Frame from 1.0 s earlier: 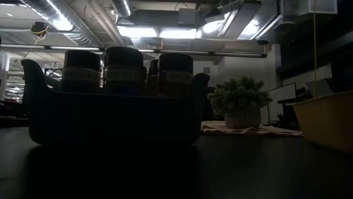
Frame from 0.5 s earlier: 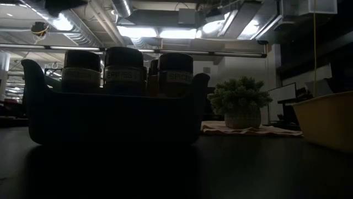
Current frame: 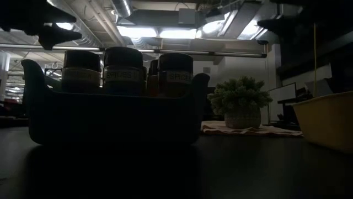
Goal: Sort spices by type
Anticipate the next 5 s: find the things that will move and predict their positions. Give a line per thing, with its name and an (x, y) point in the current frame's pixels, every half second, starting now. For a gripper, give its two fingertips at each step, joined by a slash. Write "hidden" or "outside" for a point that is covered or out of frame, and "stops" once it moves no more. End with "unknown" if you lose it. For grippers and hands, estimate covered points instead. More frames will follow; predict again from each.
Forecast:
robot's left gripper: (82, 34)/(78, 20) (81, 32)/(64, 13) (87, 39)/(74, 25) (96, 54)/(94, 46) (99, 58)/(96, 51) stops
robot's right gripper: outside/(257, 19) (277, 32)/(263, 53) (290, 29)/(269, 50) (280, 55)/(265, 68) (281, 78)/(268, 89) (285, 72)/(271, 83) (286, 54)/(272, 64) (287, 46)/(273, 58) (287, 49)/(274, 62) stops

